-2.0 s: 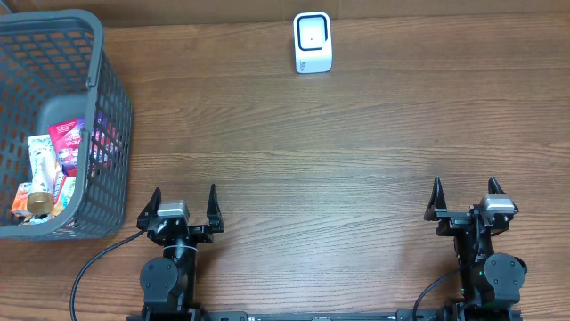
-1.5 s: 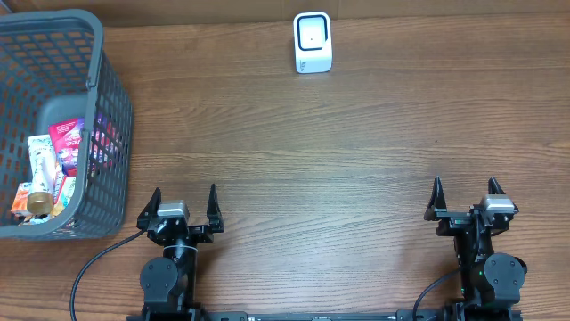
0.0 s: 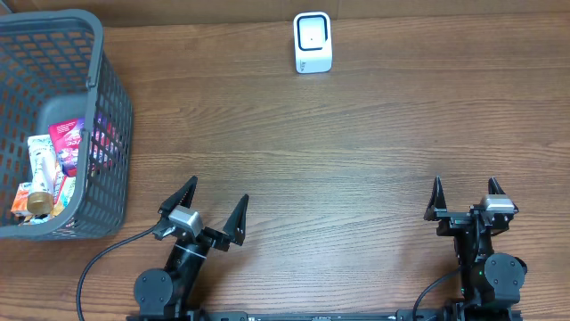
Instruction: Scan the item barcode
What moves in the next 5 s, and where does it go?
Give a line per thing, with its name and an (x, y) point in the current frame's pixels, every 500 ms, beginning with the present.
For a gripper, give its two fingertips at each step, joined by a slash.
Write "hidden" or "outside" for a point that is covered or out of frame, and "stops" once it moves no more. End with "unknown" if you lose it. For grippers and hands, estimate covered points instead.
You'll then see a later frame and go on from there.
pink and purple Carefree pack: (83, 145) (83, 145) (83, 145) (83, 145) (83, 145) (83, 145) (83, 145) (83, 145) (59, 107) (128, 93) (258, 96)
robot's left gripper: (198, 178)/(242, 194) (192, 151)/(241, 172) (175, 107)/(226, 108) (4, 129)/(48, 84) (7, 156)/(32, 107) (33, 170)/(55, 125) (54, 169)/(82, 133) (70, 164)/(81, 152) (62, 143)/(62, 143) outside (217, 88)/(217, 88)

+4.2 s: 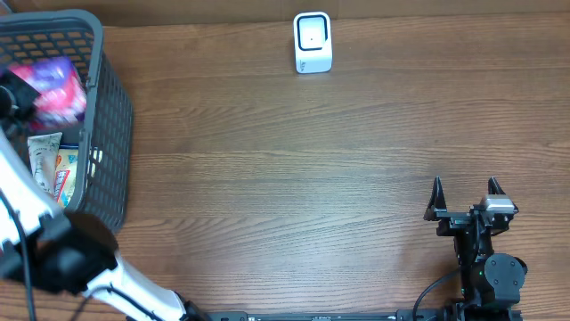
pink and purple Carefree pack: (50, 92) (180, 94) (296, 109) (332, 153) (330, 160) stops
robot's left gripper: (31, 112)/(32, 112) (57, 61)/(57, 60) (271, 119)/(271, 119) (307, 144)/(318, 144) (249, 91)/(295, 84) (26, 94)/(77, 55) outside/(37, 117) (22, 177)/(62, 151) (25, 186)/(63, 166) (32, 194)/(66, 177) (54, 187)/(55, 187)

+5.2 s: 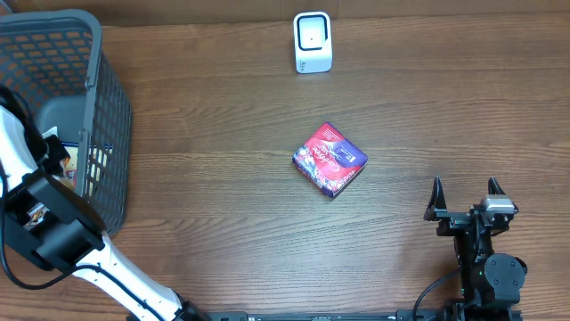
white tube with gold cap: (41, 168) (53, 75) (200, 95) (240, 98) (242, 99) (242, 99) (244, 103) (257, 132) (265, 149) stops
robot's left gripper: (57, 180)/(57, 179) (21, 75)/(21, 75) (240, 20)/(240, 20) (260, 34)/(285, 36) (219, 54)/(268, 44) (229, 92)/(267, 79) (235, 109)/(253, 99) (265, 135)/(265, 135) (255, 149)/(272, 145) (141, 77)/(193, 61) outside/(35, 132)

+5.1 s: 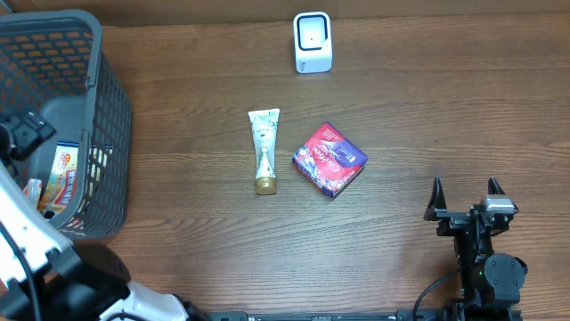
yellow snack bag with blue edges: (73, 183) (73, 183) (69, 180) (59, 167) (145, 95) (350, 52) (428, 131) (435, 136) stops
robot's left gripper: (2, 177)/(45, 138) (62, 196)/(101, 173) (70, 196)/(102, 179) (83, 165)/(83, 165) (19, 49)/(20, 48) (358, 52)/(358, 52) (412, 116)/(427, 121) (324, 35)/(347, 37) (34, 55)/(92, 28) outside outside/(23, 150)

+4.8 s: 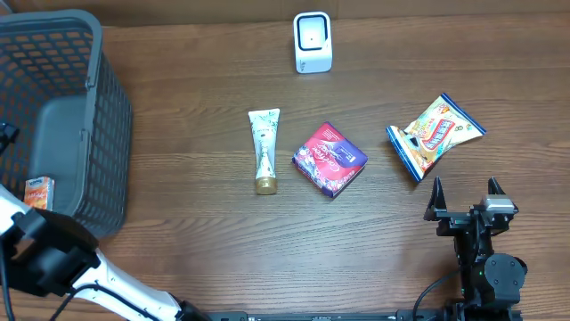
small orange tissue pack: (38, 195) (38, 195) (38, 195) (38, 195) hidden hidden (68, 185) (68, 184) (75, 177) (79, 173) (79, 173)
robot's left gripper: outside/(11, 145) (10, 187)/(42, 149) (31, 160)/(74, 136) (34, 175)/(78, 163) (35, 190)/(73, 179) (56, 191)/(79, 184) (74, 180)/(91, 175) (70, 180)/(83, 177) (77, 179)/(77, 179) (8, 95)/(19, 89) (52, 168)/(87, 141)

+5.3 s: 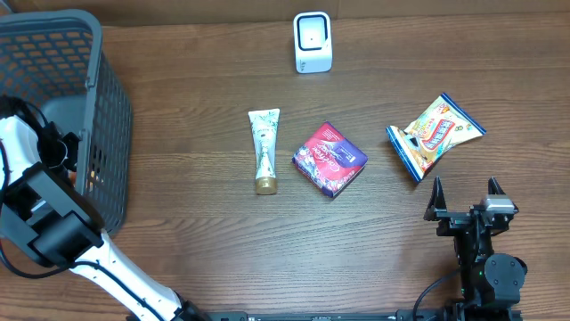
small orange tissue pack: (79, 173) (75, 154) (85, 70) (311, 96) (377, 164) stops
robot's left gripper: (73, 183)/(104, 158) (81, 163)/(83, 161) (64, 31)/(66, 29) (331, 86)/(334, 86) (376, 152)/(394, 157) (340, 118)/(384, 120) (241, 93)/(298, 102) (175, 129)/(232, 124) (183, 129)/(237, 125) stops
robot's right gripper: (437, 179)/(488, 179) (437, 179)/(488, 179) (437, 179)/(488, 179) (437, 179)/(488, 179) (437, 179)/(488, 179) (437, 179)/(488, 179) (437, 179)/(488, 179) (437, 179)/(488, 179) (437, 179)/(488, 179) (437, 179)/(488, 179) (426, 181)/(476, 176)

